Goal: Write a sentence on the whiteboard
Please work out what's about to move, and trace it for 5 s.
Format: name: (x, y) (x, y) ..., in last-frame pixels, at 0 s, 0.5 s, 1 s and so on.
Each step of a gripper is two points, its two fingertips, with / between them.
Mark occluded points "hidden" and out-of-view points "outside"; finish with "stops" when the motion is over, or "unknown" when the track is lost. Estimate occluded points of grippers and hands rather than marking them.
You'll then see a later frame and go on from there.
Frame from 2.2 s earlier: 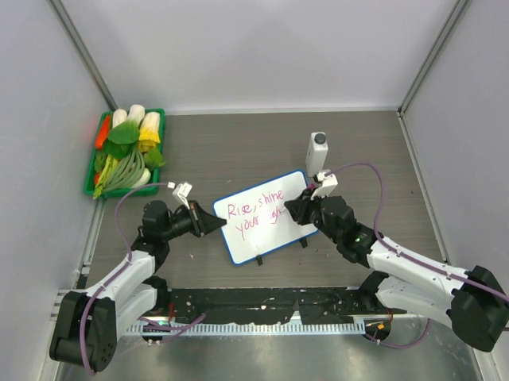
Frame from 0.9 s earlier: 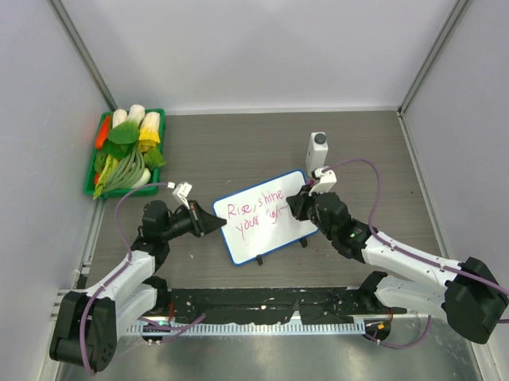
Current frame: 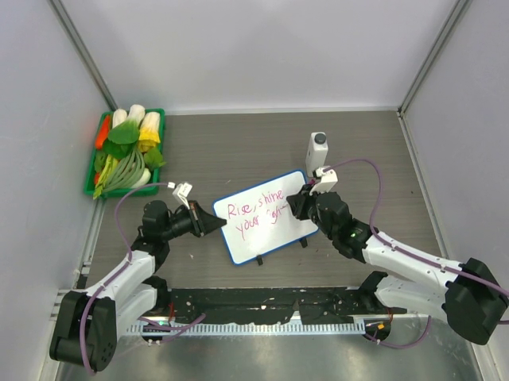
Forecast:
white marker with pink cap: (297, 194) (296, 195) (296, 197) (297, 200) (298, 199) (300, 196) (302, 195) (304, 195) (307, 204) (312, 215) (323, 231)
robot's left gripper: (224, 220)/(224, 220) (224, 220)/(224, 220) (224, 220)/(224, 220) (224, 220)/(224, 220) (224, 220)/(224, 220) (224, 220)/(224, 220) (223, 220)/(224, 220) (212, 211)/(225, 218) (195, 207)/(212, 207) (187, 204)/(207, 198) (186, 202)/(206, 194)
robot's right gripper: (289, 198)/(292, 197) (289, 198)/(292, 198) (288, 201)/(291, 201) (289, 205)/(292, 204) (290, 204)/(293, 203) (291, 199)/(294, 199) (294, 197)/(297, 197) (294, 199)/(297, 199) (288, 206)/(291, 206) (300, 221)/(302, 221) (310, 237)/(312, 238)

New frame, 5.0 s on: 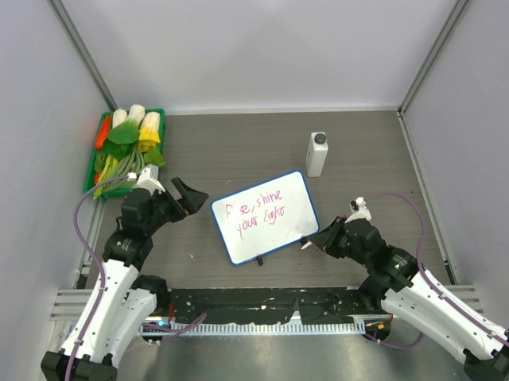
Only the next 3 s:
white marker with pink cap: (324, 233) (326, 243) (327, 251) stops
robot's left gripper: (186, 202)/(206, 194) (185, 204)/(205, 194) (184, 205)/(205, 196) (182, 207)/(203, 197) (182, 209)/(203, 199) (180, 209)/(202, 198) (170, 200)/(195, 188)
robot's right gripper: (311, 239)/(313, 240) (315, 255)/(318, 256) (310, 240)/(329, 253) (307, 228)/(330, 238) (301, 214)/(326, 220) (294, 198)/(318, 202) (311, 174)/(337, 180)

